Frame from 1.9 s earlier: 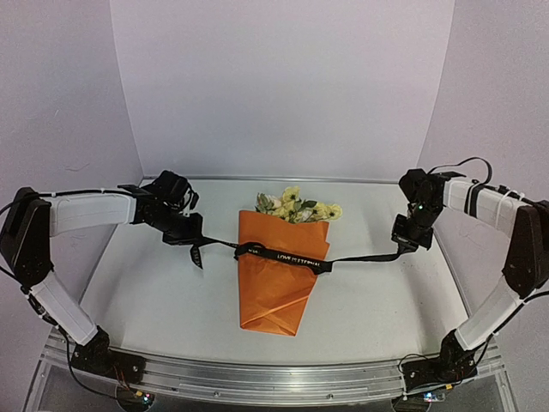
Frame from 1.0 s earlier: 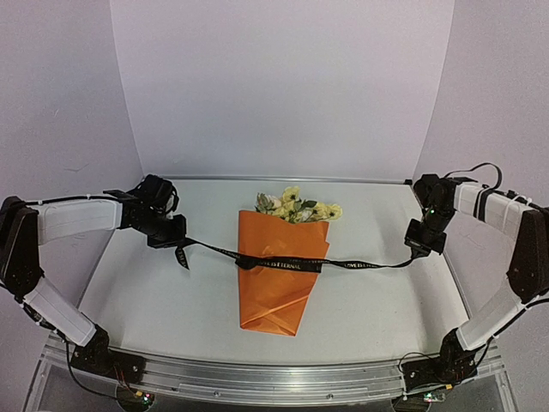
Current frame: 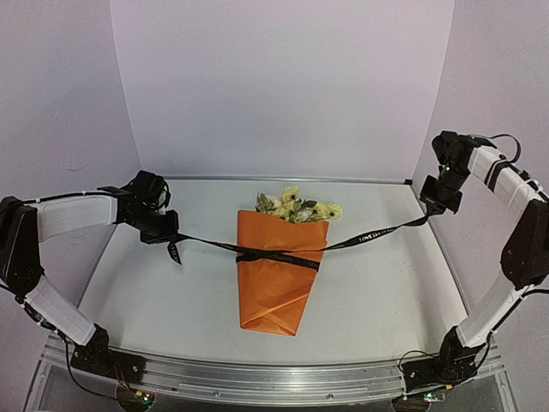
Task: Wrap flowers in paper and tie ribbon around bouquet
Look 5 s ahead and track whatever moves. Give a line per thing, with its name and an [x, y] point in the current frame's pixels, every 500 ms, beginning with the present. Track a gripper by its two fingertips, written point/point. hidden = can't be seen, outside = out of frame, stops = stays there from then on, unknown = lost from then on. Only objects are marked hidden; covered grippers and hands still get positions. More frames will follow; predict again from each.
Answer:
black printed ribbon: [292, 253] [288, 253] [292, 255] [300, 261] [300, 262] [300, 262] [299, 262] [298, 262] [298, 262] [300, 261] [304, 261]
robot's left gripper: [176, 236]/[176, 236] [181, 208]/[181, 208] [213, 217]/[213, 217] [266, 274]/[266, 274] [273, 275]/[274, 275] [271, 260]/[271, 260] [267, 260]/[267, 260] [260, 254]/[260, 254] [259, 253]/[259, 253] [263, 256]/[263, 256] [250, 235]/[255, 250]
robot's right gripper: [428, 213]/[429, 213] [420, 210]/[421, 210] [381, 176]/[381, 176] [360, 191]/[379, 199] [346, 219]/[369, 227] [282, 252]/[296, 240] [276, 270]/[286, 247] [268, 259]/[278, 242] [261, 264]/[278, 240] [265, 255]/[271, 247] [276, 252]/[277, 252]

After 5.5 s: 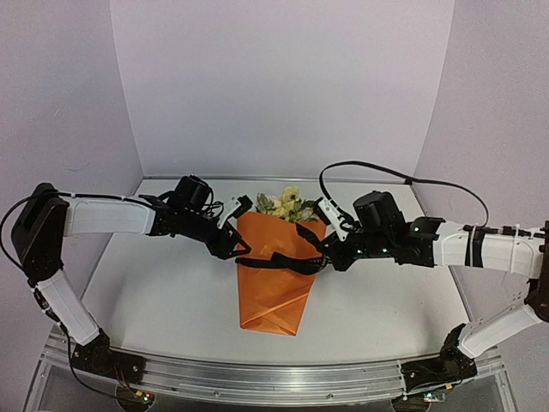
black printed ribbon: [307, 260] [307, 261] [304, 260] [298, 259] [298, 259] [294, 260] [295, 260] [295, 258] stops
robot's left gripper: [240, 238]/[249, 251] [246, 250]/[254, 263] [256, 259]/[256, 260] [254, 253]/[254, 253] [257, 250]/[257, 251] [255, 249]/[255, 249] [254, 247]/[255, 247] [255, 241]/[255, 241] [253, 244]/[256, 249] [251, 236]/[257, 241] [254, 248]/[256, 250]
robot's right gripper: [318, 247]/[319, 247] [317, 254]/[317, 254] [308, 240]/[308, 240] [283, 262]/[283, 262] [275, 264]/[275, 264] [263, 269]/[263, 269] [271, 262]/[272, 262] [282, 267]/[283, 267] [280, 251]/[281, 251] [273, 264]/[286, 259] [274, 250]/[293, 243]

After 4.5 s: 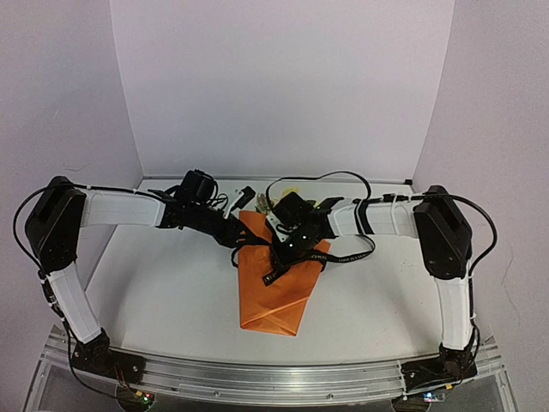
black printed ribbon: [295, 255] [294, 254] [294, 254] [293, 253] [292, 254] [292, 254] [291, 255] [289, 256] [287, 240] [292, 252] [293, 259]
robot's left gripper: [251, 236]/[257, 241] [254, 248]/[256, 250] [250, 228]/[259, 232] [265, 221]/[287, 223] [267, 232]/[279, 234] [274, 229]/[275, 229] [267, 216]/[267, 216] [260, 209]/[261, 209] [200, 193]/[201, 193] [147, 242]/[147, 242] [151, 254]/[161, 244]
robot's right gripper: [274, 264]/[285, 260] [273, 251]/[292, 244] [286, 228]/[306, 227] [348, 234]/[370, 236] [356, 249]/[377, 252] [351, 254]/[370, 261] [360, 247]/[378, 257] [366, 244]/[376, 249] [399, 238]/[400, 238] [413, 258]/[414, 258] [403, 266]/[413, 270]

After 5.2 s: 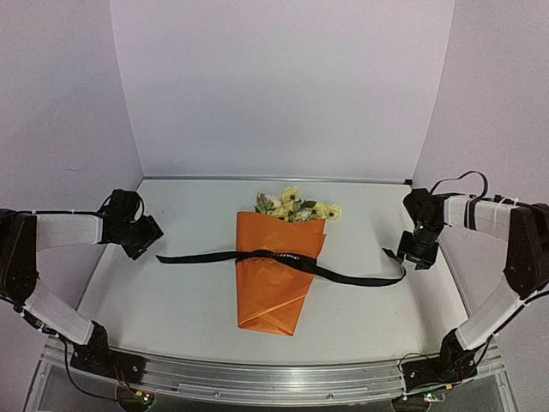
robot's left gripper: [145, 248]/[162, 233] [194, 219]/[212, 230] [220, 251]/[227, 274] [228, 246]/[233, 265] [231, 244]/[231, 245] [227, 230]/[227, 230] [224, 227]/[224, 228] [219, 232]/[219, 233] [213, 242]/[213, 242] [218, 248]/[219, 248] [218, 248]/[218, 248]
robot's right gripper: [401, 261]/[416, 267] [368, 249]/[387, 248] [351, 261]/[369, 256] [345, 265]/[363, 258] [333, 279]/[349, 269] [319, 282]/[333, 269] [312, 279]/[325, 265] [321, 270]/[321, 270] [337, 274]/[337, 274] [320, 279]/[334, 264] [314, 278]/[322, 266]

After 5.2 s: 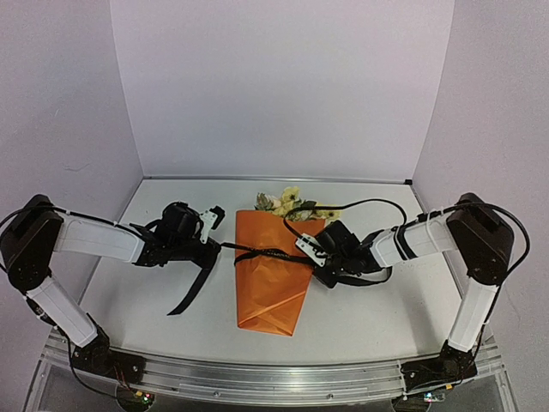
orange-wrapped flower bouquet: [278, 257] [278, 254] [278, 255] [274, 266] stops
black printed ribbon: [286, 257] [280, 258] [276, 261] [273, 274] [276, 275] [278, 276] [278, 276] [278, 276] [286, 277] [304, 284] [307, 286]
robot's left gripper: [218, 249]/[219, 249] [163, 253]/[163, 253] [161, 254]/[161, 254] [153, 265]/[153, 264] [159, 235]/[159, 234] [177, 207]/[178, 207] [174, 204]/[174, 204] [171, 198]/[172, 198] [172, 211]/[175, 210] [212, 228]/[226, 236] [246, 244]/[253, 259]
robot's right gripper: [321, 268]/[321, 267] [377, 258]/[377, 257] [403, 268]/[404, 268] [406, 285]/[406, 285] [400, 293]/[416, 294] [315, 254]/[335, 246] [231, 255]/[249, 246] [227, 256]/[237, 252] [244, 257]/[244, 257] [267, 262]/[267, 262] [268, 265]/[269, 264]

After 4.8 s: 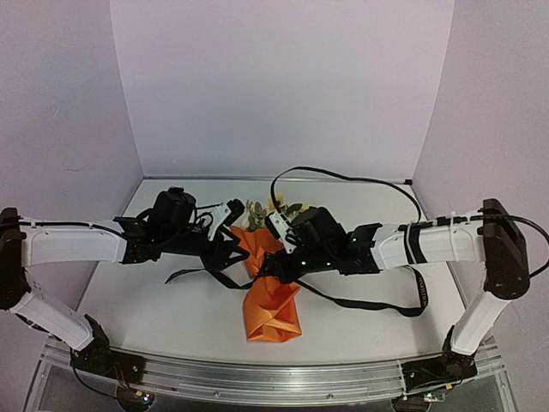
orange-wrapped flower bouquet: [272, 268] [281, 270] stops
robot's left gripper: [239, 241]/[248, 254] [253, 248]/[258, 264] [262, 248]/[265, 265] [268, 250]/[271, 265] [273, 260]/[273, 260] [278, 253]/[278, 253] [286, 257]/[286, 257] [287, 255]/[287, 255] [287, 254]/[287, 255] [287, 253]/[287, 253] [297, 254]/[297, 254]
robot's right gripper: [269, 265]/[270, 265] [264, 269]/[264, 269] [264, 272]/[265, 272] [267, 274]/[267, 274] [273, 276]/[285, 268] [345, 275]/[376, 268] [405, 290]/[429, 297] [409, 306]/[430, 322] [401, 304]/[416, 322] [402, 308]/[402, 309] [364, 241]/[364, 241]

